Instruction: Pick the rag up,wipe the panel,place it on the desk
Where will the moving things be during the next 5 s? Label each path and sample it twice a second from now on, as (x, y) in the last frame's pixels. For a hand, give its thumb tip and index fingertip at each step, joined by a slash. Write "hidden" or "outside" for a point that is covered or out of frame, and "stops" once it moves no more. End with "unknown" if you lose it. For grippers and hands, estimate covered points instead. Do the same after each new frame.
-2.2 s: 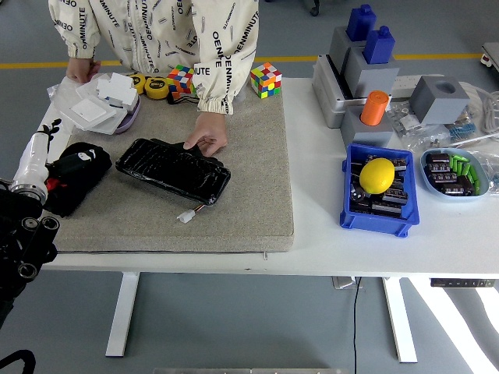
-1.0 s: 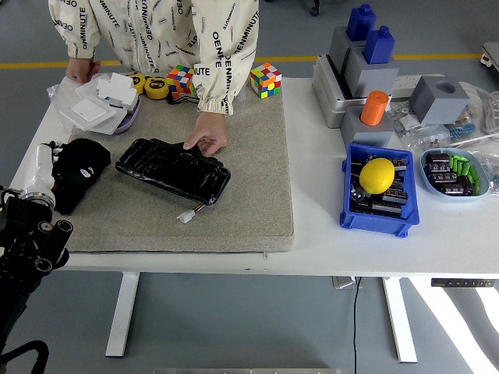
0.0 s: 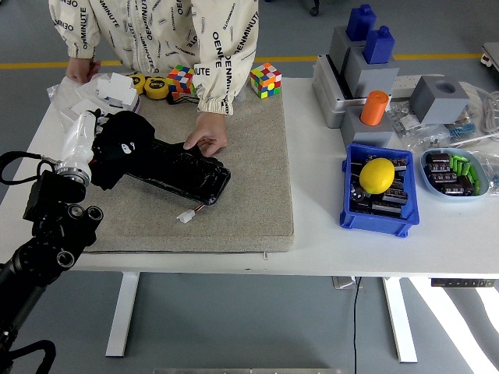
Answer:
black rag with red tag: (121, 147) (128, 152) (158, 161) (196, 178) (203, 178) (168, 161) (128, 151) (115, 149) (123, 150) (164, 158) (199, 174)
five-fingered robot hand: (136, 146)/(116, 118) (145, 151)/(127, 122) (175, 162)/(157, 132) (214, 181)/(203, 146) (222, 182)/(213, 147) (186, 162)/(168, 131) (147, 150)/(125, 122) (133, 147)/(109, 120) (140, 148)/(119, 121) (180, 159)/(162, 128) (218, 177)/(206, 143)

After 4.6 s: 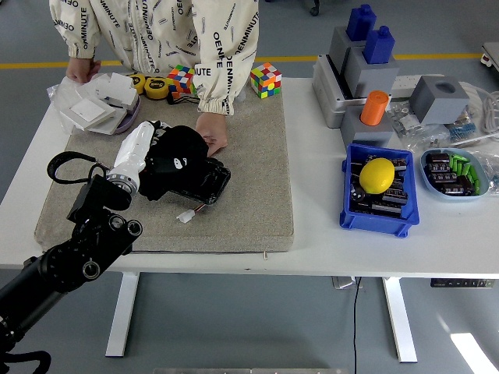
black rag with red tag: (172, 161) (206, 178) (196, 171) (174, 161) (133, 151) (105, 148) (126, 151) (177, 165) (200, 172) (188, 168) (150, 154)
five-fingered robot hand: (190, 162)/(173, 130) (225, 181)/(214, 146) (215, 173)/(202, 139) (191, 161)/(174, 130) (150, 150)/(128, 123) (123, 146)/(97, 122) (144, 149)/(121, 122) (195, 165)/(179, 133) (219, 174)/(206, 140) (207, 170)/(192, 137) (167, 153)/(147, 125)

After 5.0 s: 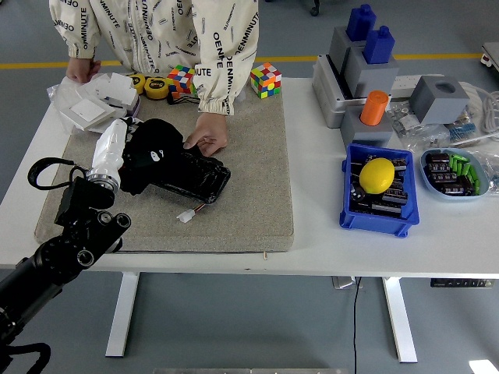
black rag with red tag: (150, 154) (106, 156) (82, 164) (85, 176) stops
five-fingered robot hand: (167, 153)/(147, 125) (123, 153)/(97, 129) (100, 159)/(70, 139) (106, 159)/(70, 143) (91, 122)/(50, 109) (55, 88)/(22, 79) (40, 79)/(6, 68) (35, 81)/(1, 68) (40, 96)/(8, 82) (49, 113)/(19, 100) (55, 118)/(26, 105)
human hand on the left: (87, 80)/(82, 83) (87, 80)/(82, 83) (87, 80)/(82, 83) (87, 80)/(82, 83) (87, 80)/(82, 83) (87, 80)/(82, 83) (87, 80)/(82, 83) outside outside (60, 28)/(59, 37) (83, 70)/(72, 75)

